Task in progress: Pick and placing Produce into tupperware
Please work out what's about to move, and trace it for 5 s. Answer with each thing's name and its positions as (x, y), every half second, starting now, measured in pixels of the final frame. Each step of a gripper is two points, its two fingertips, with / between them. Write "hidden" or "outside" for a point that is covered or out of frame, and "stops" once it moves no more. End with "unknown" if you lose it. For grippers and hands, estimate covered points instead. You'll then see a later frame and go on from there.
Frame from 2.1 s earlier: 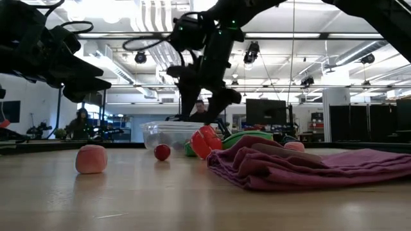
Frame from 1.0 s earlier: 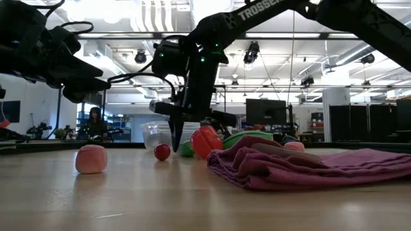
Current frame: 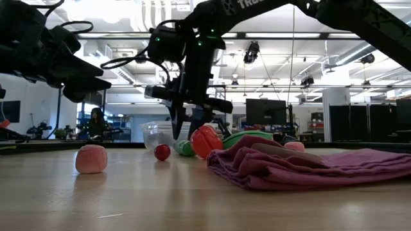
small green toy vegetable: (187, 148) (192, 149) (191, 148) (192, 148) (191, 141) (188, 130) (186, 111) (184, 108) (183, 123) (179, 140) (178, 143)
robot's right gripper: (176, 140)/(188, 141) (182, 146)/(201, 146) (183, 148)/(202, 148) (186, 154)/(202, 153) (188, 154)/(200, 153) (176, 138)/(187, 138) (170, 109)/(181, 111) (175, 106)/(184, 109) (172, 120)/(182, 123) (183, 95)/(190, 98) (226, 69)/(221, 75)

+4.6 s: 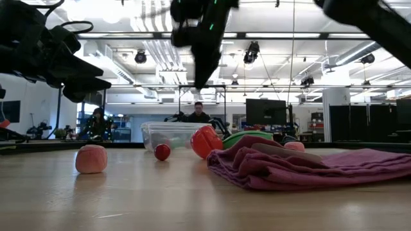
large green toy vegetable: (247, 142) (247, 142) (247, 142) (247, 142) (245, 142) (243, 142) (241, 142) (236, 139) (218, 120) (181, 90) (180, 120)
red toy tomato: (206, 142) (206, 142) (206, 142) (206, 142) (201, 143) (189, 143) (180, 143) (179, 143) (179, 143) stops
robot's right gripper: (195, 88)/(197, 91) (244, 77)/(239, 82) (254, 101)/(254, 105) (255, 124)/(252, 124) (249, 135)/(247, 135) (243, 146)/(243, 145) (245, 151)/(246, 148) (241, 147)/(242, 145) (221, 127)/(225, 127) (182, 83)/(192, 88) (170, 123)/(179, 125)

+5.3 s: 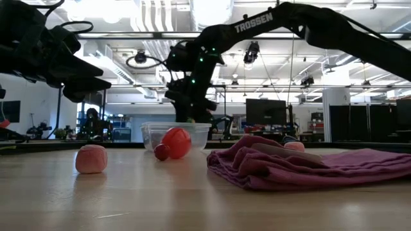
large green toy vegetable: (182, 128) (190, 138) (190, 141) (188, 141) stops
pink plush piece: (294, 151) (294, 151) (294, 151) (294, 151) (296, 151) (300, 151) (293, 152) (296, 152) (298, 152) (300, 153) (304, 137)
robot's right gripper: (178, 129)/(188, 129) (183, 114)/(195, 116) (236, 77)/(243, 82) (282, 114)/(294, 115) (288, 145)/(305, 147) (275, 145)/(295, 151) (275, 144)/(296, 151) (279, 162)/(299, 165) (285, 161)/(300, 163) (294, 162)/(306, 164) (295, 161)/(305, 162)

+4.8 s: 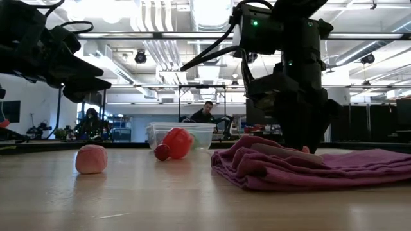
pink plush piece: (301, 153) (309, 113) (274, 24) (243, 60) (212, 95) (187, 123) hidden hidden hidden hidden hidden
robot's right gripper: (296, 162)/(305, 163) (303, 124)/(313, 129) (270, 27)/(278, 34) (203, 67)/(210, 71) (188, 112)/(195, 116) (180, 122)/(189, 127) (191, 83)/(196, 91) outside/(211, 12) (205, 76)/(198, 81) (179, 100)/(170, 99) (178, 123)/(168, 118)

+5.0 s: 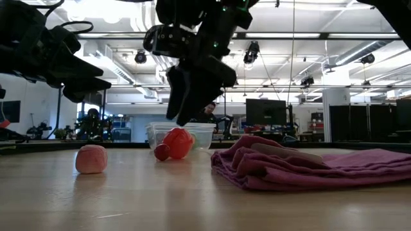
red toy tomato: (177, 143) (177, 143) (178, 143) (178, 143) (176, 143) (176, 143) (174, 143) (173, 143) (172, 142) (171, 127) (177, 86)
robot's right gripper: (178, 123)/(168, 118) (178, 136)/(169, 128) (177, 145)/(168, 136) (174, 146)/(167, 136) (186, 156)/(177, 146) (182, 154)/(174, 144) (182, 154)/(175, 144) (178, 151)/(173, 144) (174, 148)/(171, 141) (173, 141)/(173, 135) (174, 93)/(181, 90)

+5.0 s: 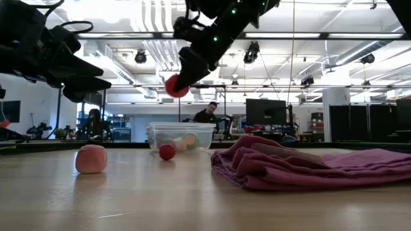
red toy tomato: (177, 86) (198, 116) (179, 127) (163, 136) stops
dark red toy cherry: (167, 152) (167, 152) (167, 152) (168, 152) (168, 152) (168, 152) (166, 152) (167, 152) (166, 139) (165, 123) (163, 107)
robot's right gripper: (174, 93)/(181, 90) (194, 116)/(205, 118) (189, 110)/(202, 115) (176, 115)/(182, 116) (170, 129)/(177, 132) (165, 142)/(174, 142) (156, 145)/(167, 145) (160, 147)/(168, 146) (164, 150)/(169, 149) (165, 150)/(168, 149) (163, 121)/(166, 122)

